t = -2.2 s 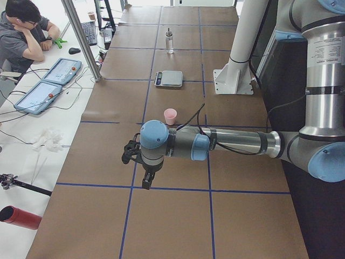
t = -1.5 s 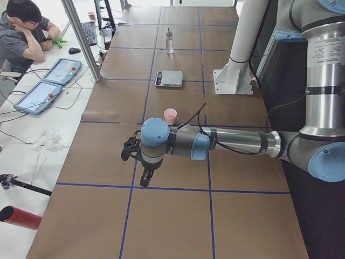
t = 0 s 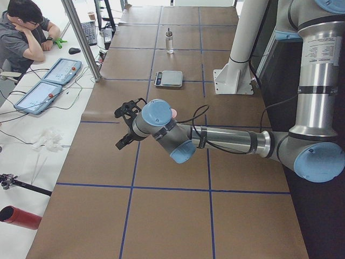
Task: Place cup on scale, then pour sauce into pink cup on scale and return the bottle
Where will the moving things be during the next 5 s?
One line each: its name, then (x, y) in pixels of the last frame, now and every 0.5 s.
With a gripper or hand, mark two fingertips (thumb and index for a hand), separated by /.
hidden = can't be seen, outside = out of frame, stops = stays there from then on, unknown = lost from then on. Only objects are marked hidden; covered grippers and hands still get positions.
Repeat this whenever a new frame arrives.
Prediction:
pink cup: (170, 117) hidden hidden (170, 117) (170, 117) (170, 117) (170, 108) (169, 92) (168, 76) (167, 74) (167, 72)
robot's left gripper: (122, 145)/(137, 133) (127, 135)/(138, 122) (143, 124)/(147, 111) (158, 121)/(160, 112) (166, 122)/(168, 113) (170, 121)/(172, 115) (171, 119)/(171, 118) (169, 105)/(169, 104) (168, 77)/(168, 77) (166, 71)/(167, 71) (168, 73)/(168, 72)

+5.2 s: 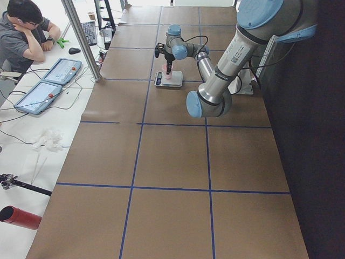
hand on the left: (24, 26)/(29, 23) (24, 26)/(29, 23) (24, 26)/(29, 23) (24, 26)/(29, 23) (24, 26)/(28, 23) (22, 25)/(23, 23) (20, 24)/(18, 23) (44, 29)/(46, 30) (60, 33)/(65, 35) stops
hand on the right: (43, 44)/(44, 50) (43, 44)/(44, 50) (43, 44)/(44, 50) (43, 44)/(44, 50) (43, 44)/(44, 50) (43, 43)/(45, 49) (44, 42)/(46, 48) (51, 37)/(55, 42) (56, 33)/(61, 38) stops
robot's left gripper: (168, 74)/(168, 70) (165, 78)/(168, 69) (146, 96)/(155, 88) (129, 137)/(139, 124) (127, 178)/(136, 160) (135, 182)/(142, 163) (135, 182)/(143, 163) (136, 179)/(143, 160) stops
robot's right gripper: (173, 4)/(170, 0) (173, 4)/(170, 1) (172, 2)/outside (174, 6)/(174, 4) (179, 21)/(179, 17) (183, 35)/(183, 30) (182, 45)/(182, 40) (178, 49)/(178, 43) (175, 50)/(175, 44) (172, 48)/(172, 41) (170, 47)/(171, 41)

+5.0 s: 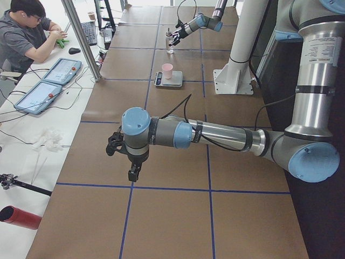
clear glass sauce bottle: (169, 42) (169, 42) (169, 42) (169, 41) (168, 40) (165, 38) (163, 38) (163, 40) (163, 41) (162, 43) (162, 45)
hand on the left: (61, 33)/(67, 35) (58, 32)/(63, 35) (54, 31)/(57, 34) (53, 31)/(56, 34) (52, 31)/(57, 34) (32, 27)/(32, 28) (15, 24)/(12, 23) stops
hand on the right: (57, 32)/(61, 37) (54, 36)/(57, 41) (50, 40)/(52, 47) (49, 40)/(50, 48) (48, 39)/(49, 46) (46, 42)/(47, 48) (45, 45)/(46, 50) stops
robot's left gripper: (136, 178)/(143, 159) (136, 178)/(143, 159) (136, 178)/(143, 159) (136, 178)/(143, 159) (136, 178)/(143, 159) (137, 179)/(144, 160) (141, 182)/(147, 163) (145, 186)/(151, 166) stops
robot's right gripper: (170, 47)/(171, 40) (169, 47)/(170, 41) (169, 48)/(170, 42) (167, 47)/(168, 43) (167, 45)/(167, 41) (164, 44)/(164, 39) (162, 43)/(161, 37) (162, 44)/(160, 37) (161, 48)/(159, 39) (162, 52)/(160, 44) (161, 52)/(159, 45)

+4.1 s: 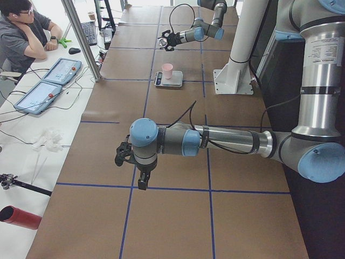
clear glass sauce bottle: (163, 42) (162, 44) (162, 45) (161, 47) stops

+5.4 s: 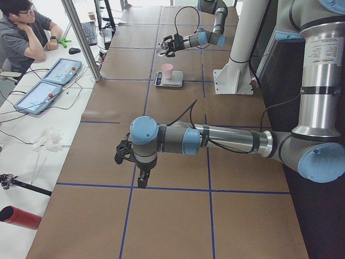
clear glass sauce bottle: (162, 49) (164, 46) (167, 43) (169, 41) (171, 40) (172, 41) stops
robot's right gripper: (161, 55)/(160, 47) (161, 54)/(160, 49) (165, 48)/(165, 44) (166, 45)/(167, 41) (169, 45)/(170, 41) (171, 47)/(171, 43) stops

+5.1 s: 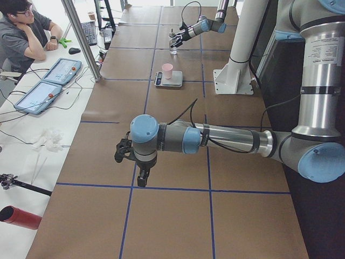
robot's right gripper: (172, 48)/(173, 42) (177, 50)/(177, 43) (181, 47)/(181, 41) (182, 43)/(181, 37) (174, 35)/(172, 28) (172, 21)/(169, 15) (171, 5)/outside (170, 1)/outside (176, 7)/(174, 2) (177, 7)/(176, 3) (180, 5)/(179, 0)

